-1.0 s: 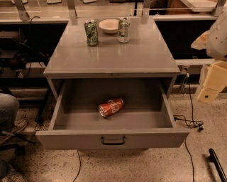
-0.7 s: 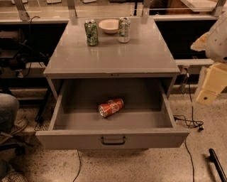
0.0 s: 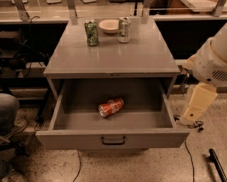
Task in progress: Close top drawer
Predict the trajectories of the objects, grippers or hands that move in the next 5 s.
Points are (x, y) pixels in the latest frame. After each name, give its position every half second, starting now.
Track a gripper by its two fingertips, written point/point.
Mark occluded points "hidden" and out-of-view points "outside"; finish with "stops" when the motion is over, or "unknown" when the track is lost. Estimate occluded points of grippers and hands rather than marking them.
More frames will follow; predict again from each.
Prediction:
grey top drawer: (112, 114) (112, 114) (112, 114) (112, 114) (112, 114) (112, 114) (112, 114) (112, 111) (112, 105) stops
red coke can: (111, 107) (111, 107) (111, 107) (111, 107) (111, 107) (111, 107) (111, 106) (111, 102) (111, 92) stops
robot gripper: (187, 121)/(183, 120) (184, 130)/(180, 129) (181, 139)/(177, 137) (178, 156)/(176, 157) (169, 161)/(171, 160) (163, 152)/(166, 152) (157, 146)/(161, 146) (153, 140)/(156, 140) (148, 133)/(152, 132) (147, 129)/(150, 128) (145, 125)/(148, 123)

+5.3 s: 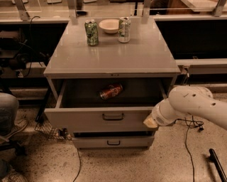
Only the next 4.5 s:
grey top drawer: (112, 104) (112, 101) (112, 98) (112, 96) (112, 95) (112, 95) stops
red coke can: (111, 91) (111, 88) (111, 85) (111, 82) (111, 81) (112, 82) (111, 80) stops
robot gripper: (144, 122)/(147, 121) (141, 116)/(144, 115) (139, 111)/(142, 109) (136, 107)/(139, 105) (135, 105)/(138, 104) (134, 104)/(137, 102) (133, 102)/(135, 100) (132, 101)/(135, 99) (132, 100)/(134, 99) (146, 110)/(149, 108)

